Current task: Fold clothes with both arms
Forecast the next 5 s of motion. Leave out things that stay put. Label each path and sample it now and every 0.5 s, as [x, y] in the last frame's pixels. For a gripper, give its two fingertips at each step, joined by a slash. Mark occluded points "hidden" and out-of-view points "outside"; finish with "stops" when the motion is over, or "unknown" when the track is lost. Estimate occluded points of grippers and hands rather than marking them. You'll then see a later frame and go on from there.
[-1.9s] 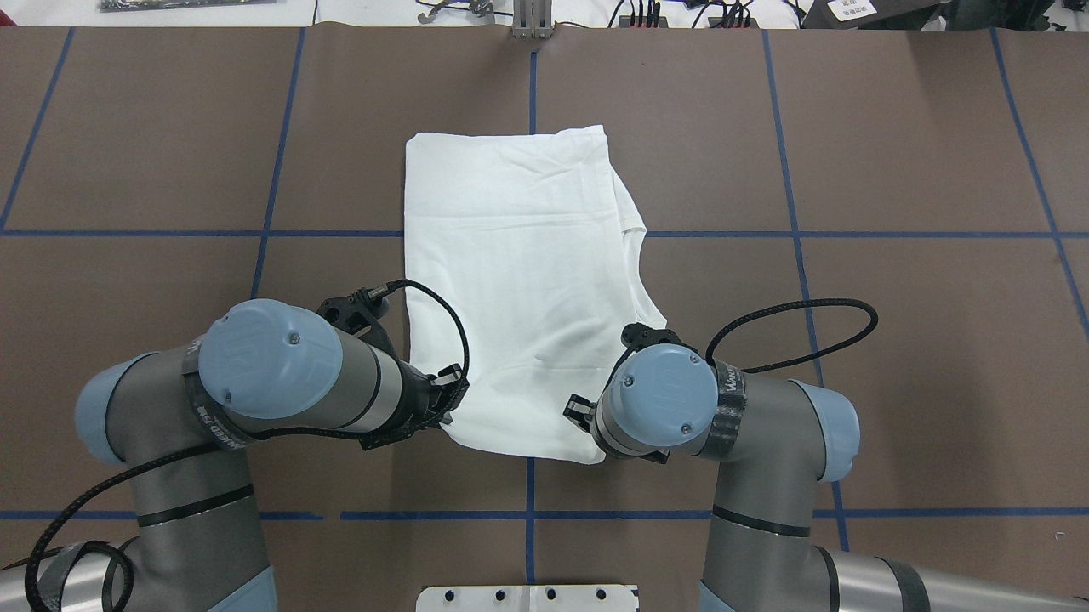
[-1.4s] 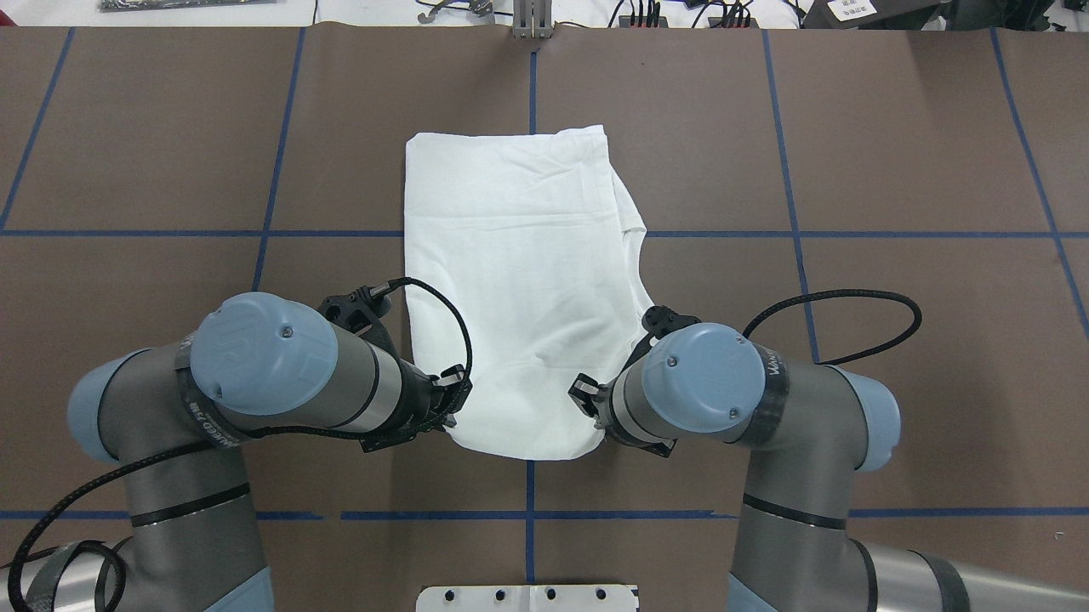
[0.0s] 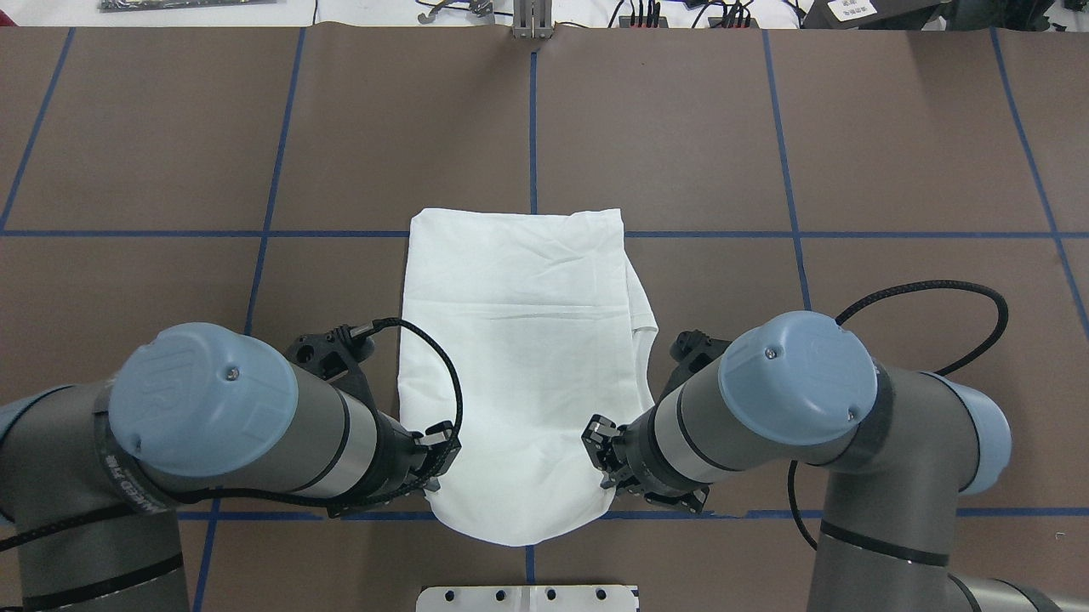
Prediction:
white garment: [524, 367] [526, 336] [526, 314] [523, 308] [519, 301] [519, 296] stops
robot's left gripper: [426, 465]/[431, 463] [420, 374]/[424, 372] [418, 300]/[422, 298] [419, 261]/[422, 259] [415, 235]/[418, 233] [420, 224]/[424, 222] [419, 226]/[429, 219] [371, 207]/[421, 174] [330, 190]/[388, 158] [273, 174]/[335, 148] [172, 166]/[240, 156]
robot's right gripper: [607, 465]/[612, 469] [598, 372]/[603, 376] [595, 277]/[600, 281] [582, 234]/[586, 237] [587, 235]/[592, 238] [591, 239]/[595, 242] [583, 234]/[590, 239] [574, 192]/[616, 225] [522, 239]/[582, 267] [512, 244]/[575, 252] [616, 181]/[679, 177]

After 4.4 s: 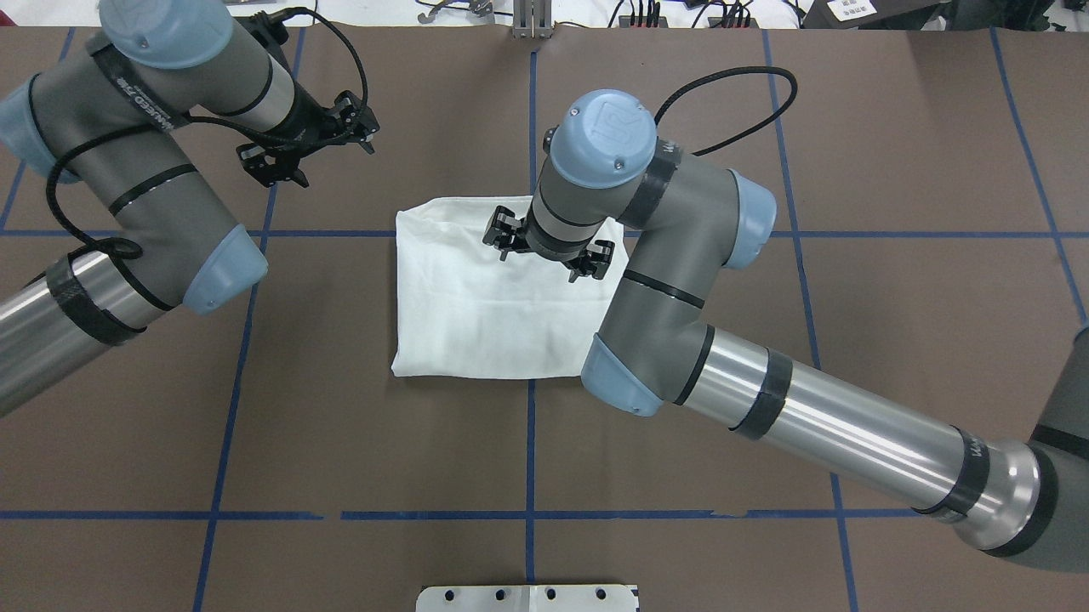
robot's left gripper: [287, 174]/[348, 146] [215, 173]/[280, 158] [9, 136]/[83, 142] outside outside outside outside outside outside stops
robot's right gripper: [505, 254]/[568, 267] [570, 200]/[633, 199] [770, 153]/[831, 140] [973, 189]/[1031, 172] [1039, 226]/outside [1087, 216]/outside outside outside outside outside outside

